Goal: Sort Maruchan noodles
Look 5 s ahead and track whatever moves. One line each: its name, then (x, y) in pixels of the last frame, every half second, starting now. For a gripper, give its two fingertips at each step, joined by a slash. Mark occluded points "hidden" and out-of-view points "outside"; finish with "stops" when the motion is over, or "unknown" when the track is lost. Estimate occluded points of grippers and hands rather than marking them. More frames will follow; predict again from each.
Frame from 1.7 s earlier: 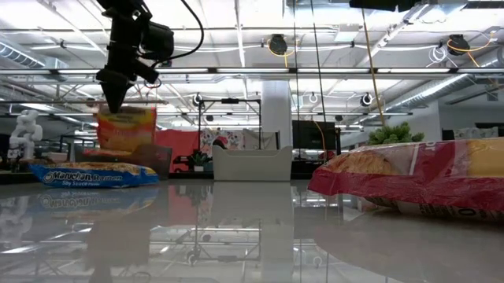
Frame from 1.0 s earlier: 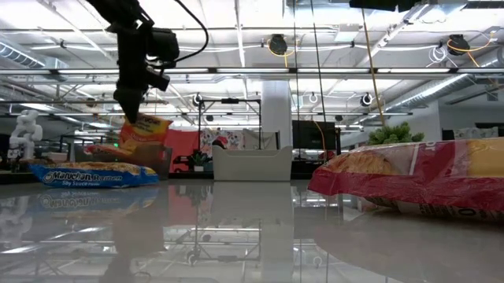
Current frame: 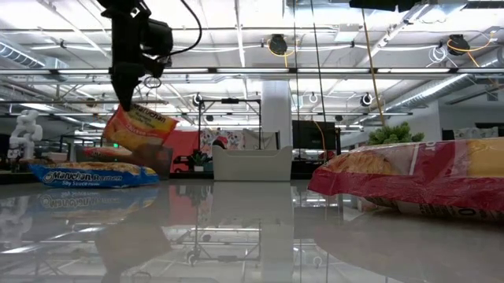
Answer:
orange ramen packet: (139, 130) (138, 137) (136, 145) stops
robot's left gripper: (126, 110)/(126, 110) (126, 116)/(128, 117) (141, 117)/(144, 118) (173, 80)/(175, 78) (209, 51)/(211, 47) (208, 36)/(209, 29) (197, 6)/outside outside outside outside outside
robot's right gripper: (351, 0)/outside outside outside (348, 4)/(351, 2) outside/(328, 3) outside (449, 43)/(430, 66) outside outside outside outside

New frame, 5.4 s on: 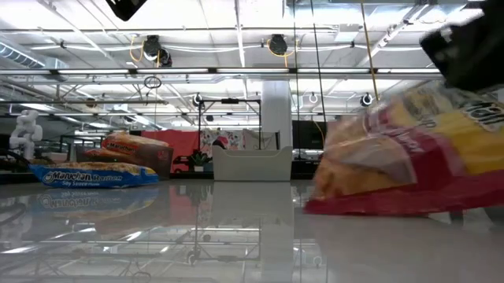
dark red roast beef ramen packet: (427, 153) (395, 50) (330, 44) (306, 55) (290, 62) (285, 61) (279, 59) (217, 38) hidden hidden hidden
robot's left gripper: outside (201, 15)/(199, 3) (214, 34)/(212, 15) (248, 27)/(252, 5) (265, 60)/(270, 41) (269, 74)/(275, 57) (269, 51)/(271, 38) (210, 45)/(207, 30) outside outside outside
robot's right gripper: (450, 95)/(450, 95) outside outside outside (280, 22)/(280, 22) (278, 15)/(278, 15) outside outside outside outside outside

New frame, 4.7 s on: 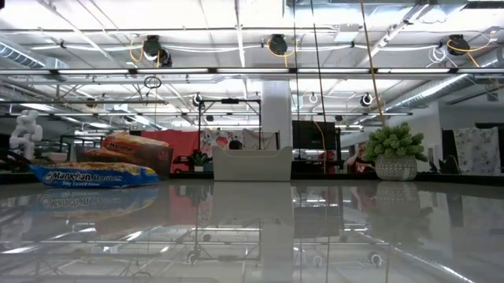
robot's right gripper: outside outside outside outside/(298, 2) outside/(298, 2) outside/(298, 3) outside/(298, 3) (300, 4)/(299, 7) stops

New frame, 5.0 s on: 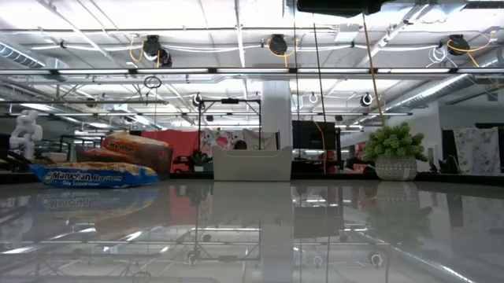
robot's left gripper: outside outside outside outside outside (141, 8)/outside (143, 17)/(135, 7) (142, 20)/(134, 9) (142, 22)/(135, 8) (147, 33)/(140, 22) (139, 51)/(133, 41)
robot's right gripper: (300, 3)/(299, 7) outside/(299, 4) (286, 10)/(287, 17) (212, 73)/(219, 76) (199, 113)/(208, 116) (199, 157)/(208, 158) (148, 189)/(164, 189) (138, 181)/(156, 182) (135, 186)/(150, 187) (133, 191)/(136, 191) (146, 180)/(146, 180)

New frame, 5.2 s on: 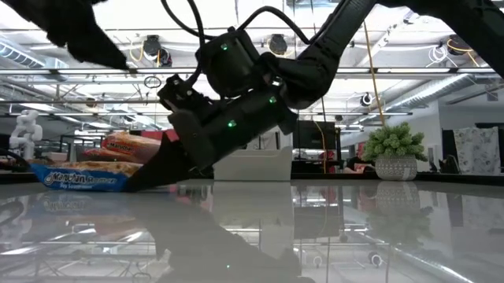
blue soy sauce ramen packet: (98, 176) (98, 176) (98, 176) (98, 176) (98, 176) (98, 176) (124, 173) (156, 172) (167, 174) stops
robot's left gripper: (131, 69)/(127, 61) (92, 117)/(90, 110) (52, 151)/(48, 147) (113, 154)/(106, 151) (121, 148)/(118, 149) (58, 165)/(52, 167) (110, 165)/(107, 164) (135, 152)/(133, 151) stops
robot's right gripper: (137, 183)/(138, 183) (179, 159)/(179, 159) (195, 160)/(200, 158) (196, 163)/(201, 161) (196, 167)/(198, 165) (198, 161)/(204, 161) (194, 163)/(201, 163) (201, 173)/(207, 171) (218, 173)/(222, 175) (217, 158)/(218, 167) (206, 185)/(212, 186)

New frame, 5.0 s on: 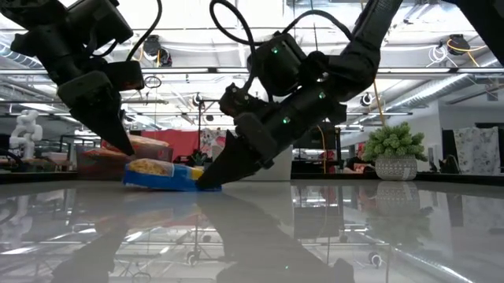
blue soy sauce ramen packet: (170, 175) (166, 175) (179, 150) (211, 109) (237, 118) (244, 131) (249, 140) (253, 150) (252, 160) stops
robot's left gripper: (134, 154)/(132, 152) (134, 153)/(132, 152) (133, 153)/(132, 152) (162, 114)/(160, 111) (184, 91)/(183, 90) (183, 100)/(184, 100) (183, 100)/(184, 99) (183, 98)/(183, 96) (184, 95)/(184, 94) (169, 54)/(168, 51) (146, 35)/(146, 35)
robot's right gripper: (206, 185)/(212, 186) (207, 182)/(208, 181) (218, 151)/(218, 151) (243, 78)/(243, 78) (261, 98)/(261, 98) (266, 113)/(266, 113) (264, 122)/(264, 122) (276, 131)/(279, 130) (272, 118)/(277, 117) (263, 76)/(263, 76) (259, 44)/(259, 44)

